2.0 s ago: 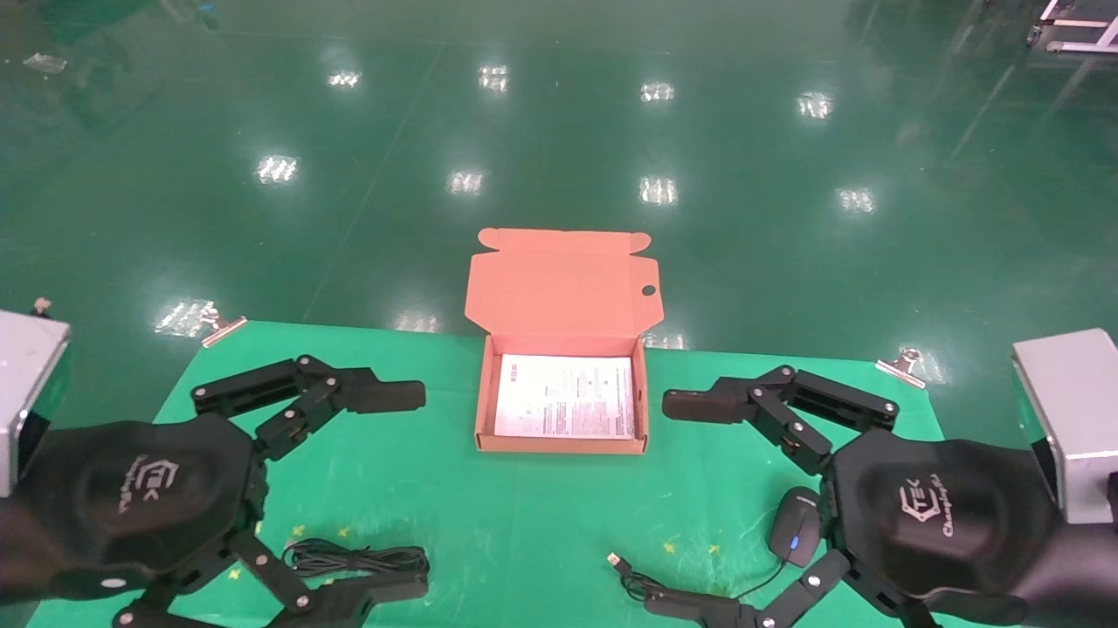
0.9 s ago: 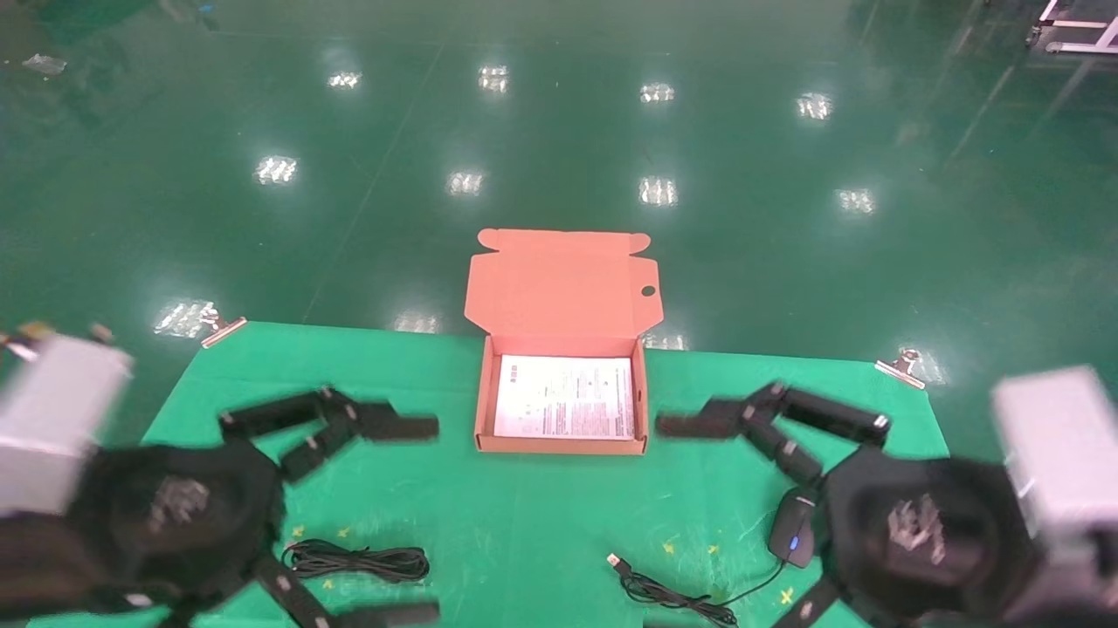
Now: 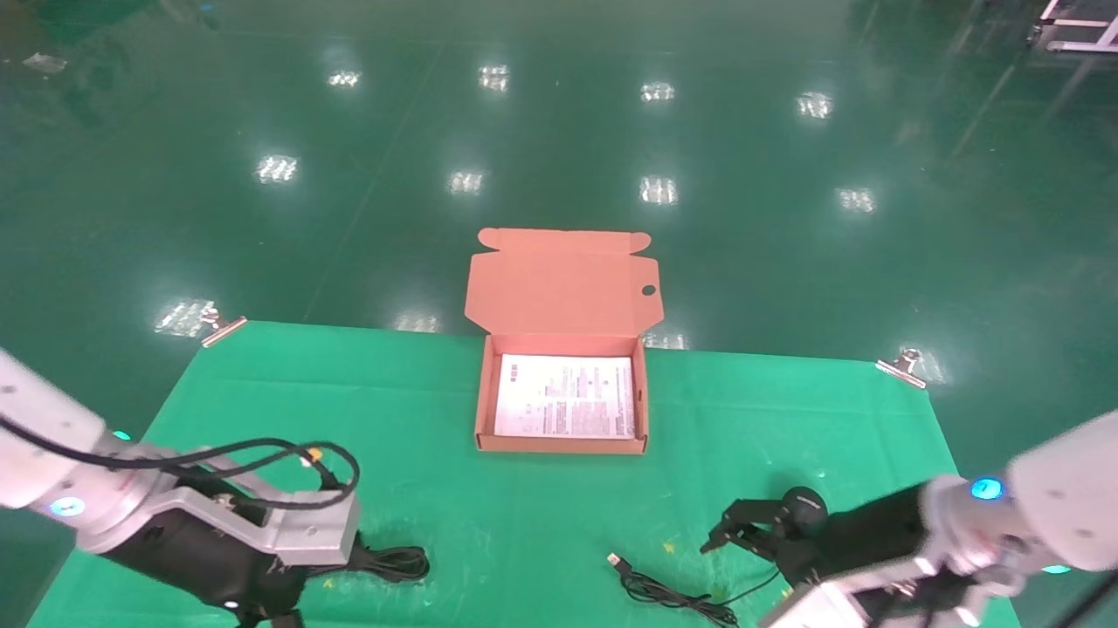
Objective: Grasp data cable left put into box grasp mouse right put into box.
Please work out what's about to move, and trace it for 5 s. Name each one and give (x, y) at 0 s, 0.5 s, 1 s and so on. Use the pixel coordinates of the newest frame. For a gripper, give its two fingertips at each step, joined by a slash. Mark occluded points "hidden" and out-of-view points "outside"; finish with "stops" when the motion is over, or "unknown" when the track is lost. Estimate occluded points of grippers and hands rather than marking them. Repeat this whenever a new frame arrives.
coiled black data cable: (356, 560) (356, 560) (356, 560) (356, 560) (356, 560) (356, 560) (356, 555) (358, 551) (347, 463) (363, 340) (394, 234)
black wired mouse: (797, 525) (797, 525) (797, 525) (797, 525) (797, 525) (797, 525) (797, 525) (797, 524) (768, 475) (677, 375) (571, 273)
robot's left gripper: outside/(376, 574) (330, 625)/(347, 548) (335, 600)/(345, 530) (330, 600)/(337, 532) (328, 597)/(333, 531) (332, 591)/(336, 538) (335, 578)/(337, 554) (334, 564)/(335, 554) (319, 467)/(321, 459) (342, 322)/(343, 314) (362, 239)/(363, 231)
robot's right gripper: outside/(710, 571) outside/(713, 570) outside/(694, 578) outside/(691, 570) outside/(685, 561) outside/(686, 568) (700, 613)/(690, 584) (696, 591)/(693, 584) (714, 429)/(714, 425) (651, 238)/(652, 234) (570, 149)/(571, 145)

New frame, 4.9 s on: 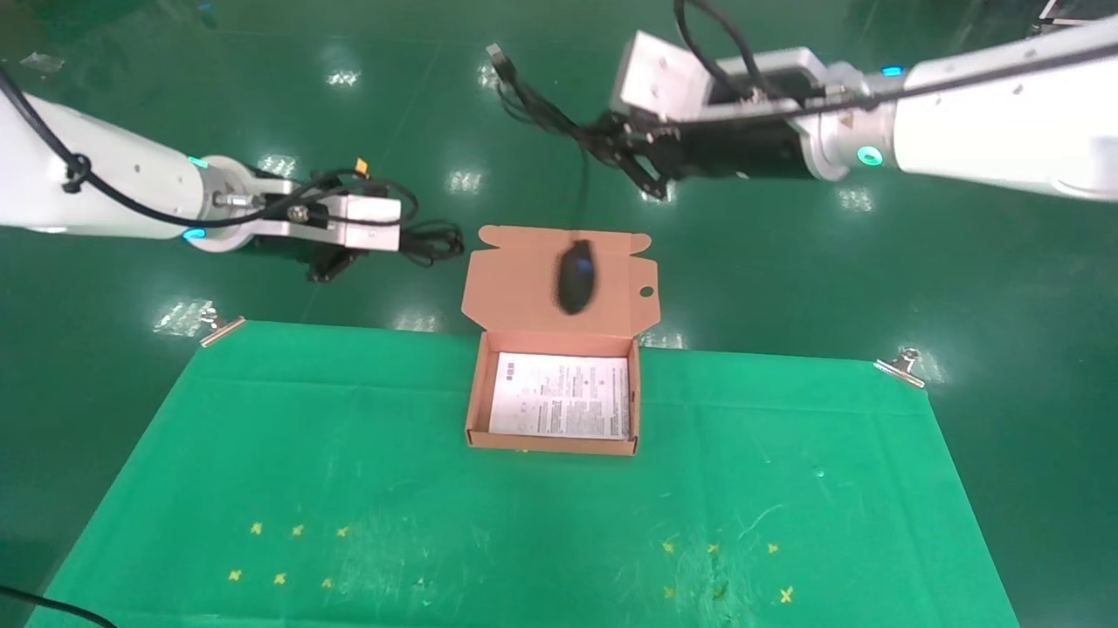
coiled black data cable: (393, 241) (397, 209) (342, 251) (272, 277) (273, 278) (274, 279) (313, 286) (378, 297) (436, 320) (491, 350) (546, 380)
black wired mouse: (576, 277) (548, 256) (538, 323) (542, 370) (533, 386) (524, 402) (521, 410) stops
robot's left gripper: (361, 249)/(361, 241) (357, 230)/(357, 222) (312, 266)/(312, 258) (245, 293)/(244, 285) (231, 300)/(230, 292) (230, 300)/(229, 292) (234, 301)/(233, 293) (322, 314)/(321, 306) (439, 323)/(438, 316) (497, 347)/(498, 341) (526, 377)/(527, 370)
robot's right gripper: (581, 156)/(582, 151) (549, 156)/(550, 152) (542, 221)/(543, 217) (526, 273)/(526, 269) (541, 338)/(541, 335) (572, 369)/(572, 366) (568, 371)/(568, 365) (609, 354)/(613, 331) (699, 332)/(712, 282) (763, 333)/(783, 268) (775, 337)/(796, 269)

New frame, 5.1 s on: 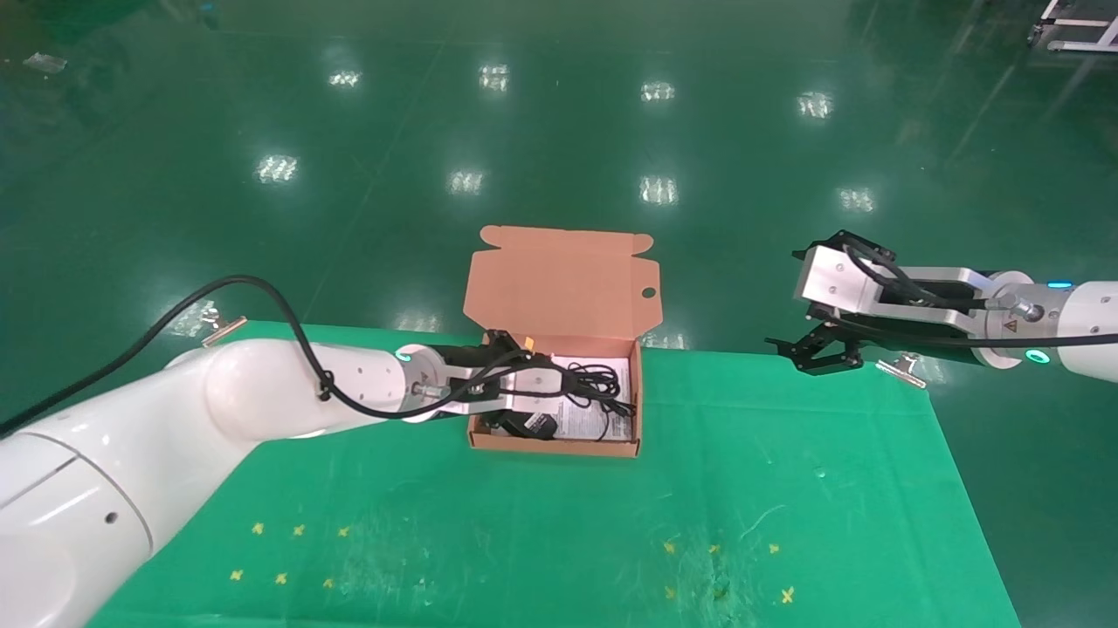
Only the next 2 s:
coiled black data cable: (557, 386) (537, 393) (525, 399) stops
robot's left gripper: (528, 381)/(529, 374) (528, 386)/(529, 374) (503, 322)/(505, 289) (460, 257)/(447, 197) (489, 330)/(463, 265)
robot's right gripper: (775, 337)/(796, 269) (775, 338)/(796, 269) (782, 296)/(806, 224) (780, 276)/(799, 198) (713, 351)/(736, 272)

